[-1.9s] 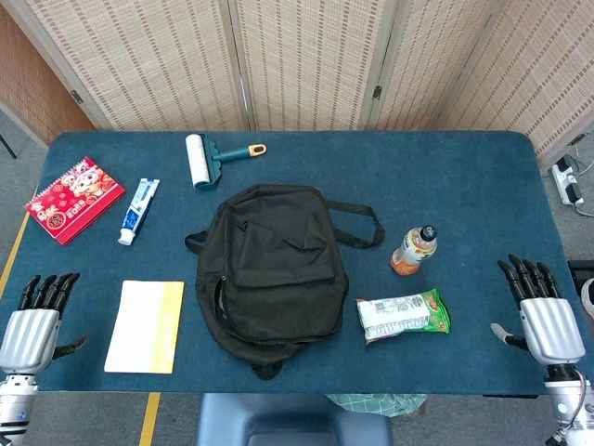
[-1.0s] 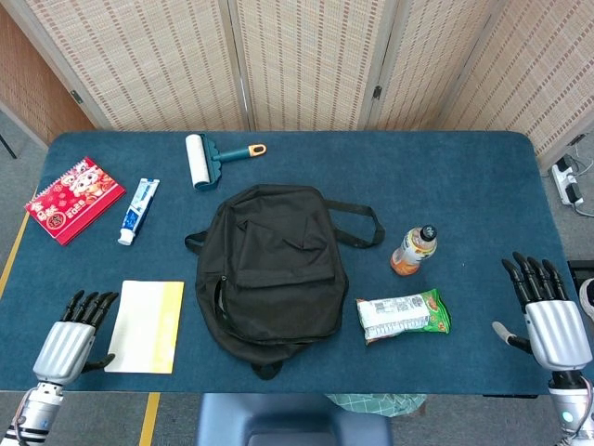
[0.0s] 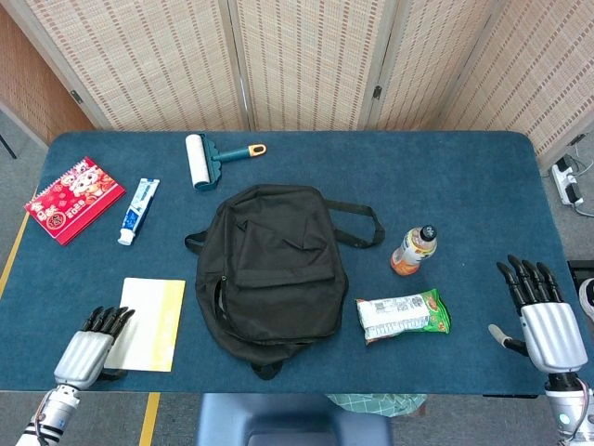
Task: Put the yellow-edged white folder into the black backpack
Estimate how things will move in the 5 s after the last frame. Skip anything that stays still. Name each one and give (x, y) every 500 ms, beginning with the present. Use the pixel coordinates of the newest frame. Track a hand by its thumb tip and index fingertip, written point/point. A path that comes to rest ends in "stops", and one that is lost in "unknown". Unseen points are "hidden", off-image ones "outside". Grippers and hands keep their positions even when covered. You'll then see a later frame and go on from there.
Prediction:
yellow-edged white folder: (146, 324) (143, 300) (143, 295) (143, 295) (138, 290) (132, 282) (127, 276) stops
left hand: (126, 372)/(134, 310) (109, 330)/(105, 273) (97, 314)/(88, 258) (150, 335)/(154, 282) (133, 331)/(130, 279) (117, 322)/(109, 272) (121, 309)/(115, 263) (138, 310)/(138, 272) (138, 307)/(140, 273) (137, 303)/(139, 273) (137, 301)/(141, 269)

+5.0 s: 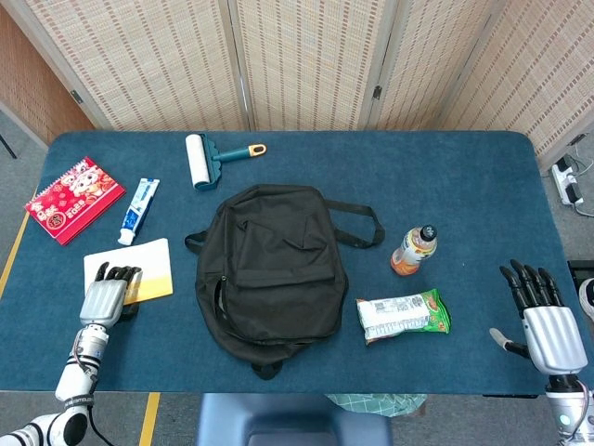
yellow-edged white folder: (127, 275) (127, 275) (126, 272) (126, 267) (126, 264) (124, 258) (125, 261) (134, 270) (147, 268) (155, 272) (160, 274)
left hand: (137, 301)/(141, 269) (138, 301)/(141, 269) (137, 296)/(140, 267) (138, 290)/(140, 269) (138, 283)/(140, 271) (134, 273)/(135, 263) (130, 269)/(132, 262) (122, 267)/(124, 259) (124, 275)/(126, 269) (132, 280)/(134, 274) (136, 283)/(138, 277)
right hand: (491, 330)/(500, 267) (490, 330)/(499, 267) (491, 331)/(501, 268) (492, 332)/(503, 269) (493, 332)/(504, 269) (494, 332)/(505, 269) (490, 332)/(500, 269) (462, 333)/(463, 275) (393, 339)/(377, 297) (331, 341)/(310, 303) (302, 332)/(281, 300)

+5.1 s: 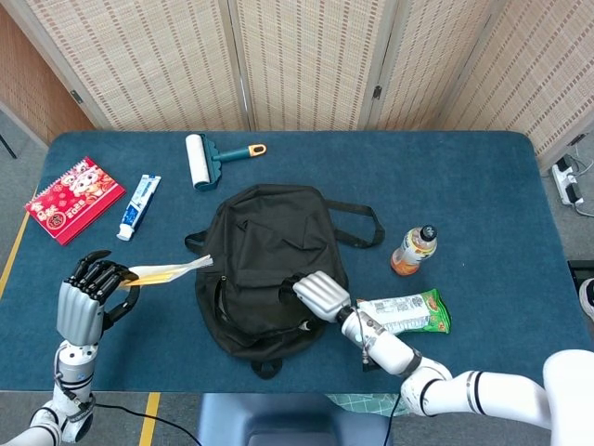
yellow-edged white folder: (161, 274) (164, 276) (171, 283) (201, 307) (221, 318) (232, 323) (230, 309) (217, 291) (209, 281) (225, 294) (229, 292)
black backpack: (271, 272) (271, 272) (269, 272) (262, 271) (253, 270) (246, 269) (241, 269) stops
left hand: (136, 283)/(138, 277) (138, 286)/(140, 280) (142, 295)/(145, 288) (176, 321)/(181, 313) (209, 331)/(219, 327) (232, 335)/(241, 332) (234, 318)/(243, 314) (217, 299)/(224, 294) (206, 289)/(213, 283) (229, 304)/(236, 298) (242, 302)/(249, 297)
right hand: (301, 327)/(280, 297) (297, 318)/(282, 297) (273, 289)/(266, 274) (236, 255)/(235, 238) (216, 245)/(220, 232) (201, 247)/(207, 233) (198, 249)/(204, 234) (203, 251)/(207, 236) (204, 256)/(208, 241) (203, 258)/(206, 243) (200, 263)/(204, 247)

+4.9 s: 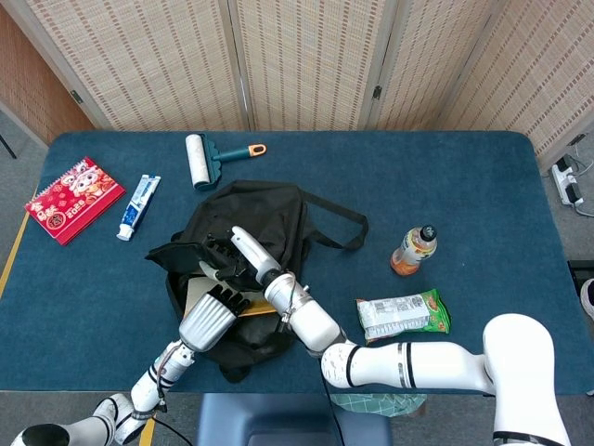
yellow-edged white folder: (229, 295) (228, 285) (229, 277) (227, 275) (228, 279) (232, 286) (234, 288) (235, 288) (235, 288) hidden hidden
left hand: (241, 306)/(249, 301) (245, 292)/(250, 285) (245, 283)/(249, 274) (245, 280)/(249, 270) (247, 286)/(251, 273) (246, 299)/(251, 282) (229, 319)/(237, 294) (179, 321)/(180, 297) (132, 308)/(126, 287) (106, 302)/(100, 278) (88, 316)/(81, 271)
right hand: (200, 262)/(204, 246) (198, 266)/(202, 250) (197, 268)/(200, 251) (200, 263)/(204, 247) (203, 258)/(207, 242) (203, 253)/(208, 238) (210, 247)/(216, 232) (218, 256)/(221, 241) (242, 301)/(228, 269) (301, 296)/(294, 262) (407, 305)/(413, 252)

